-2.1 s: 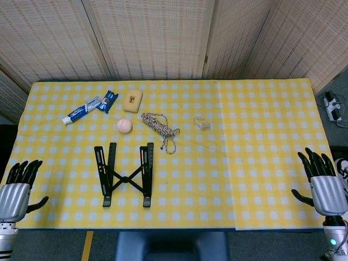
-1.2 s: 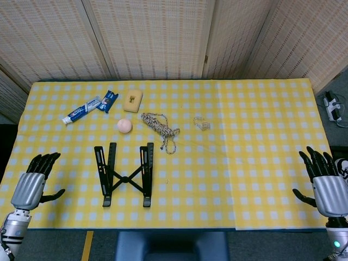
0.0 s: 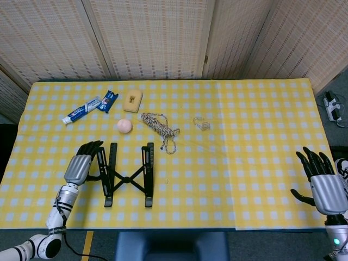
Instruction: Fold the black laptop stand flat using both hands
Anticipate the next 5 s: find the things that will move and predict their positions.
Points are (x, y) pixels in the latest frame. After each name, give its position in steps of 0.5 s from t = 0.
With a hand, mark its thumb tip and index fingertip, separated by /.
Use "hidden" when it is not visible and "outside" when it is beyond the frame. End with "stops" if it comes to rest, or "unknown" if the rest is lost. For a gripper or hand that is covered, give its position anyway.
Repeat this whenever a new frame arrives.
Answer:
black laptop stand: (126, 174) (139, 177) (141, 176) (142, 177) (145, 177) (150, 176) (152, 179) (152, 181) stops
left robot hand: (103, 176)/(103, 142) (119, 176)/(123, 141) (116, 170)/(116, 136) (117, 175)/(116, 143) (124, 185)/(128, 154) (128, 179)/(132, 155) (127, 186)/(133, 171) (122, 198)/(128, 185) (119, 204)/(126, 191) stops
right robot hand: (291, 190)/(296, 152) (289, 190)/(294, 153) (280, 190)/(281, 152) (274, 189)/(274, 151) (275, 189)/(274, 150) (274, 189)/(274, 151) (270, 191)/(268, 152) (249, 199)/(243, 160) (207, 213)/(195, 172) (181, 217)/(165, 178) (177, 216)/(160, 183)

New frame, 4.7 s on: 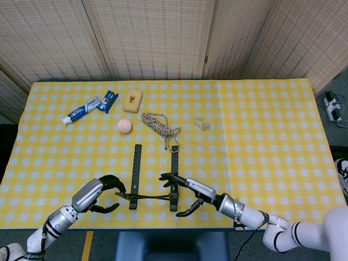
left robot hand: (119, 204)/(125, 192) (119, 202)/(125, 191) (119, 201)/(125, 191) (120, 202)/(126, 191) (119, 202)/(127, 188) (120, 202)/(126, 191) (124, 202)/(129, 194) (127, 202)/(131, 195) (128, 202)/(131, 196) (128, 202)/(130, 197) (128, 204)/(135, 189)
right robot hand: (176, 215)/(159, 179) (178, 216)/(161, 186) (181, 216)/(163, 191) (182, 217)/(164, 194) (181, 222)/(162, 193) (181, 221)/(162, 185) (182, 218)/(164, 182) (182, 217)/(165, 182) (182, 218)/(166, 183) (183, 219)/(167, 184) (184, 223)/(169, 184)

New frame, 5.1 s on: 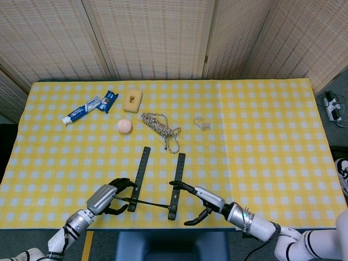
left robot hand: (128, 205)/(137, 187) (118, 198)/(128, 175) (114, 194)/(122, 170) (114, 189)/(122, 165) (111, 172)/(121, 150) (120, 170)/(132, 142) (130, 168)/(143, 141) (133, 167)/(146, 141) (134, 168)/(146, 141) (134, 169)/(145, 141) (136, 171)/(146, 143)
right robot hand: (184, 224)/(169, 183) (169, 218)/(158, 176) (165, 201)/(159, 160) (177, 175)/(181, 134) (192, 183)/(191, 141) (200, 198)/(183, 171) (194, 197)/(182, 183) (191, 194)/(179, 180) (185, 192)/(172, 179) (181, 191)/(167, 181) (178, 190)/(165, 180)

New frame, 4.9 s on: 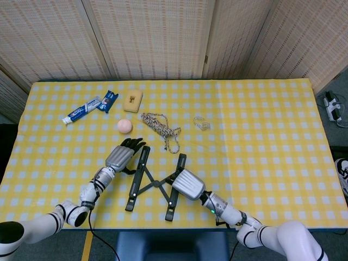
black laptop stand: (156, 183) (156, 183) (155, 184) (155, 184) (155, 184) (155, 184) (155, 184) (156, 184) (158, 184) (161, 181) (164, 179)
left robot hand: (136, 171)/(146, 143) (137, 172)/(147, 144) (140, 173)/(149, 146) (143, 175)/(153, 147) (140, 171)/(148, 142) (128, 166)/(135, 136) (119, 163)/(124, 132) (114, 161)/(117, 130) stops
right robot hand: (179, 190)/(165, 181) (176, 190)/(163, 180) (172, 189)/(159, 180) (167, 189)/(154, 181) (166, 189)/(147, 178) (163, 189)/(145, 179) (161, 189)/(144, 181) (161, 189)/(139, 181) (164, 189)/(141, 178) (165, 185)/(145, 174) (172, 177)/(146, 163)

